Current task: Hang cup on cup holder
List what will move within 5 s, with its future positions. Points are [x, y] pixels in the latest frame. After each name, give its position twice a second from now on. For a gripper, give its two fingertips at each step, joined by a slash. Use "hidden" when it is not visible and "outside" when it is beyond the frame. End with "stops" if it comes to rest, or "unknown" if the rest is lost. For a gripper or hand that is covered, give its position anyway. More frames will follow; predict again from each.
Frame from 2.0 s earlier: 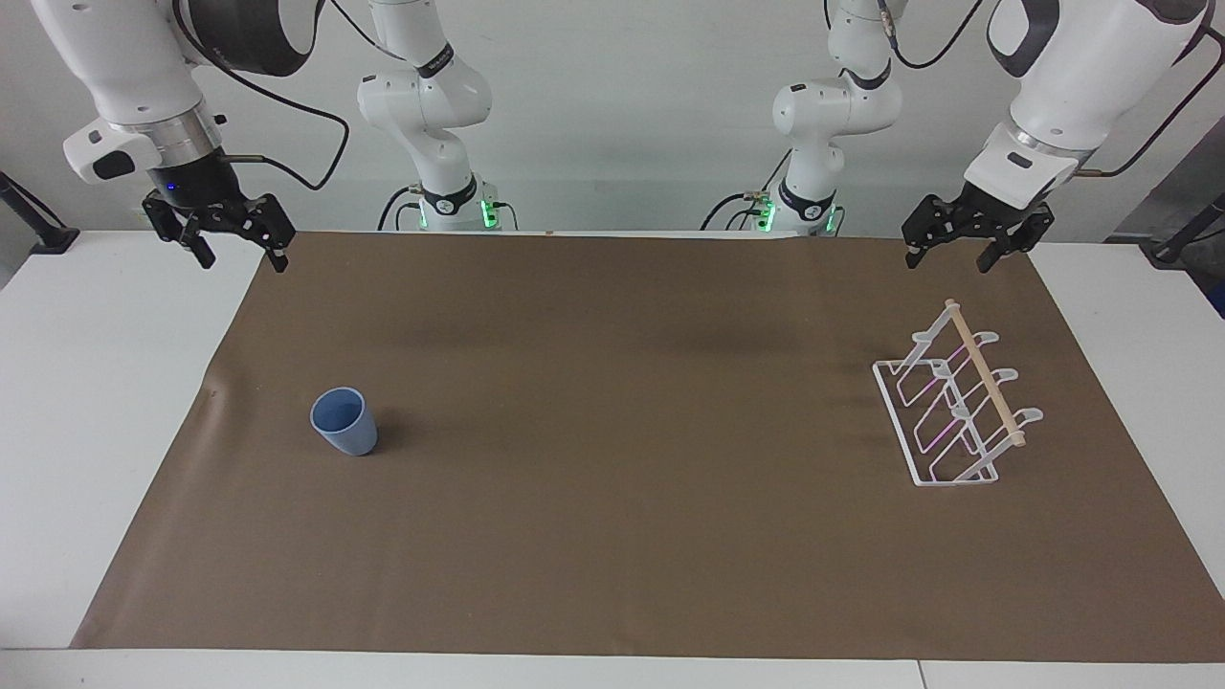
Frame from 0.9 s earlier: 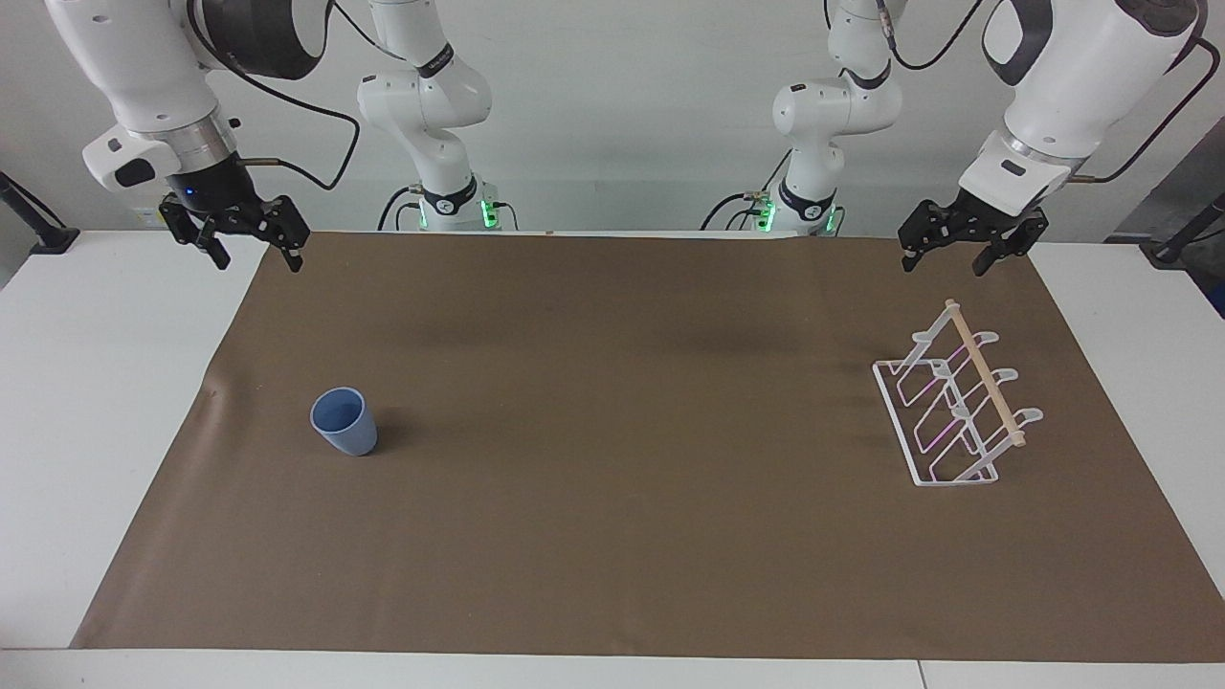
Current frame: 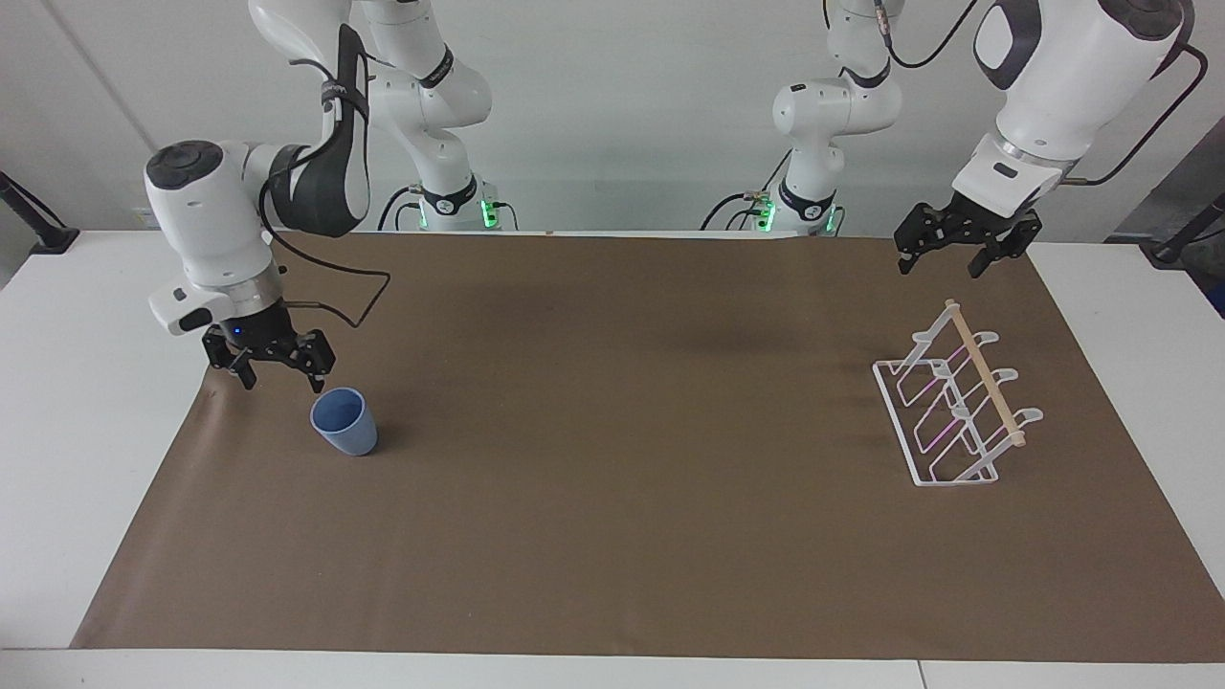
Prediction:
blue cup: [344, 421] [344, 421] [344, 421] [342, 420] [347, 413] [428, 383] [577, 332] [682, 272] [736, 230] [757, 229] [763, 224]
robot's left gripper: [908, 268]/[974, 271] [905, 268]/[970, 270] [903, 266]/[968, 269] [909, 267]/[974, 269] [909, 267]/[974, 269] [906, 263]/[968, 260] [879, 269]/[920, 248] [872, 278]/[864, 237] [883, 268]/[850, 222] [829, 248]/[808, 208] [805, 242]/[792, 207]
robot's right gripper: [254, 386]/[317, 389] [278, 412]/[335, 416] [296, 411]/[349, 416] [316, 417]/[330, 419] [316, 416]/[319, 417] [398, 398]/[401, 397] [584, 351]/[587, 349] [688, 274]/[690, 271] [728, 251]/[729, 248] [745, 246]/[747, 243] [749, 243]/[750, 241]

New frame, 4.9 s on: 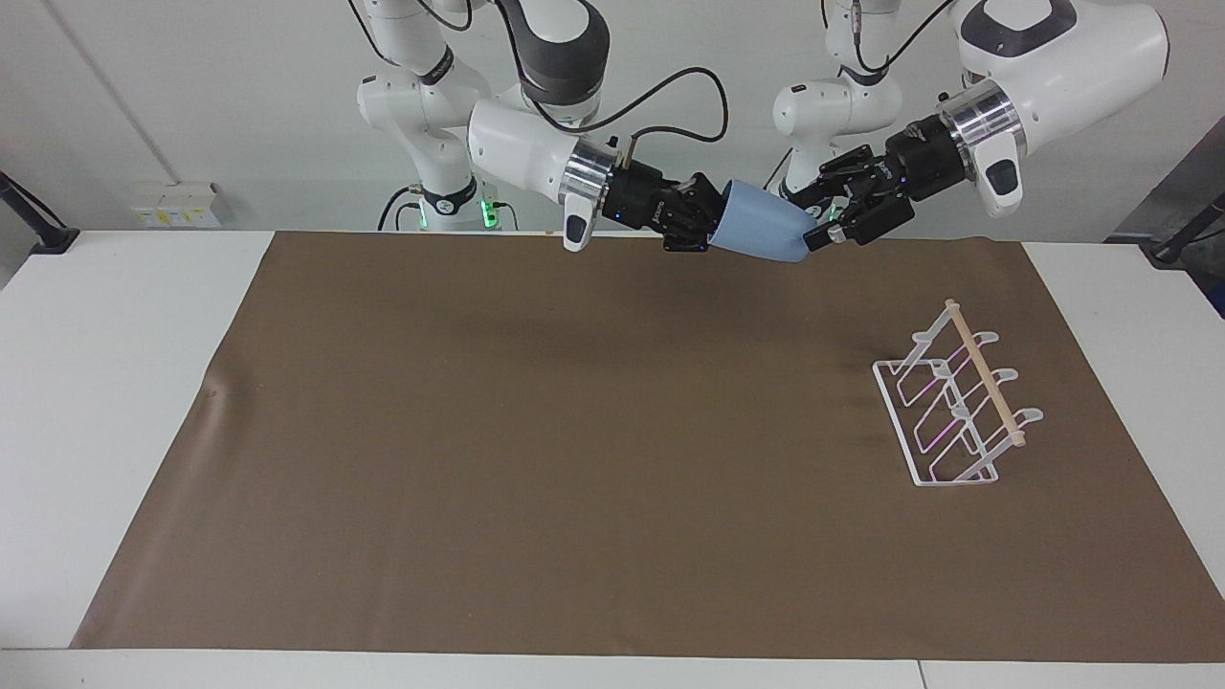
blue cup: [764, 224] [761, 225] [759, 228] [758, 230] [758, 230] [760, 232] [765, 239] [806, 272] [881, 310] [955, 361] [1003, 395]
robot's left gripper: [810, 242]/[794, 206] [784, 240]/[776, 205] [792, 254]/[783, 219] [787, 259]/[777, 226] [776, 258]/[770, 233] [777, 259]/[770, 235] [782, 264]/[775, 239] [825, 295]/[824, 269] [896, 324]/[901, 299] [981, 376]/[993, 351] [1023, 412]/[1047, 383]
robot's right gripper: [749, 243]/[751, 240] [747, 247]/[748, 245] [745, 249]/[747, 247] [745, 249]/[746, 247] [744, 250]/[746, 248] [737, 258]/[743, 250] [716, 269]/[740, 235] [658, 308]/[704, 261] [557, 365]/[619, 326] [425, 355]/[491, 320] [216, 295]/[286, 284]

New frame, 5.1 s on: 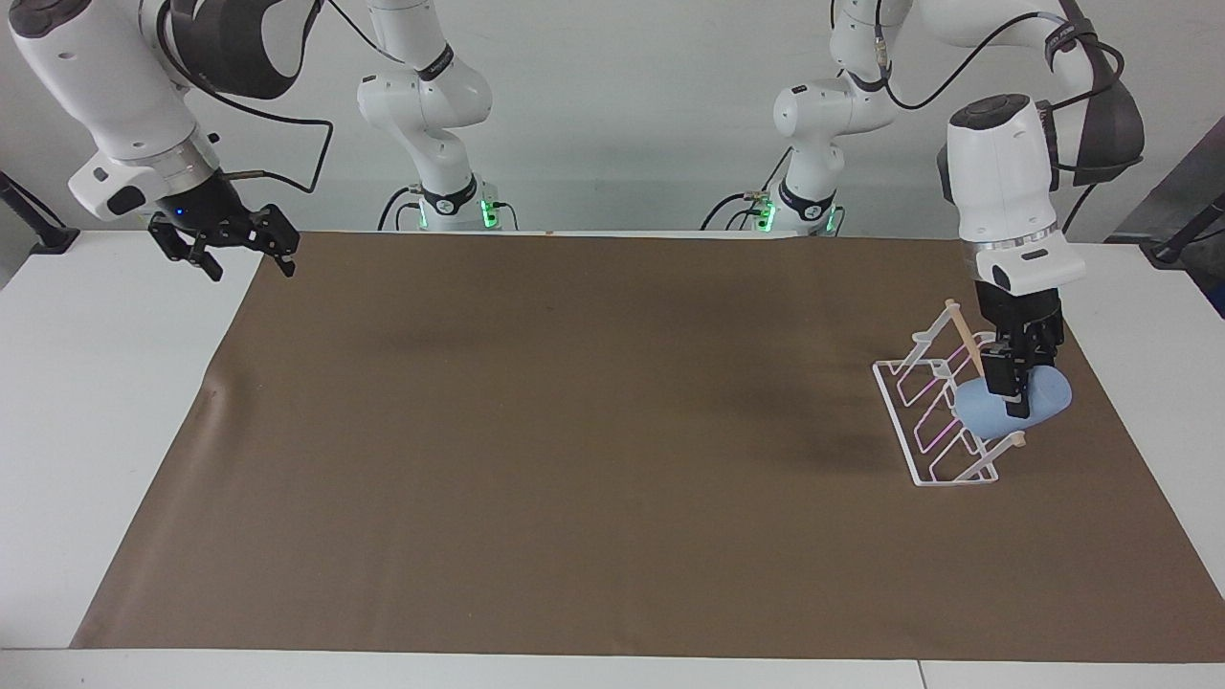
blue cup: [1013, 402] [999, 410] [996, 414] [988, 422] [972, 429] [955, 427] [943, 434] stops
robot's left gripper: [1026, 413]/[1049, 384] [1013, 422]/[1040, 393] [1005, 428]/[1033, 400] [1004, 432]/[1031, 403] [996, 434]/[1026, 405] [992, 434]/[1030, 398] [978, 434]/[1018, 400] [928, 402]/[977, 374] [948, 323]/[1014, 314] [901, 283]/[969, 285] [894, 281]/[960, 281]
robot's right gripper: [220, 277]/[287, 272] [279, 244]/[349, 244] [299, 263]/[368, 264] [291, 280]/[358, 282] [277, 263]/[344, 266] [267, 248]/[336, 250] stops

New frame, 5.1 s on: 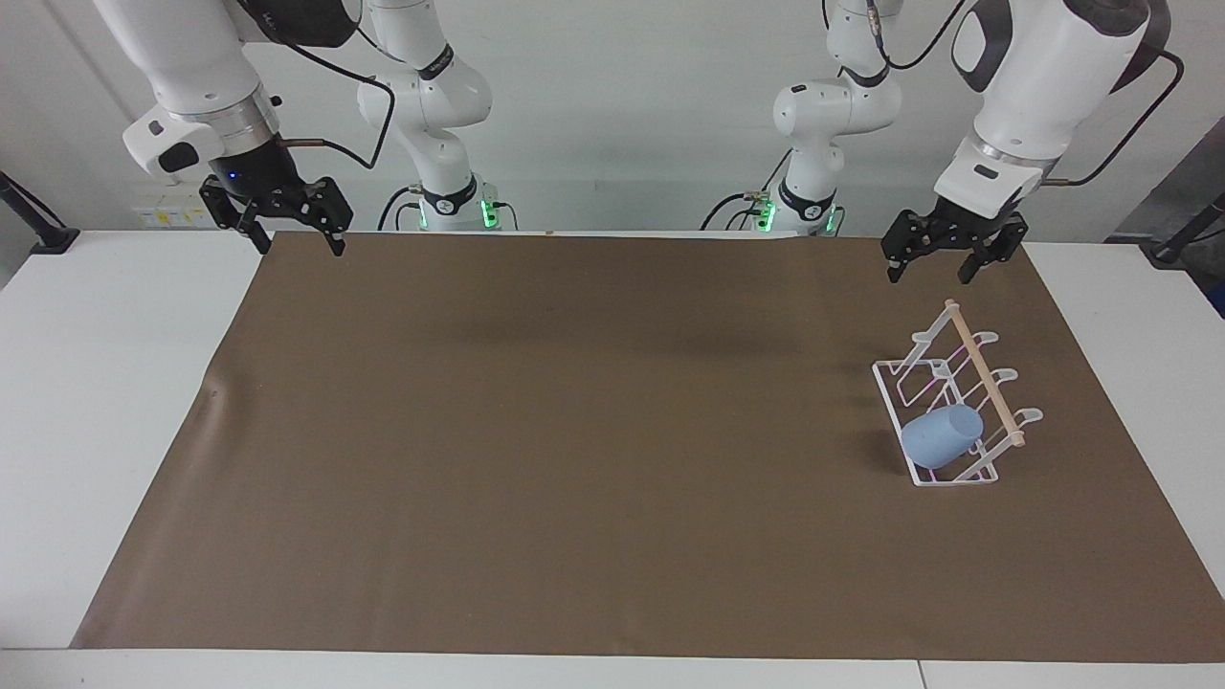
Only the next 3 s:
robot's left gripper: [898, 277]/[964, 277] [917, 263]/[985, 263] [916, 263]/[983, 263] [916, 262]/[984, 264] [924, 260]/[992, 261] stops

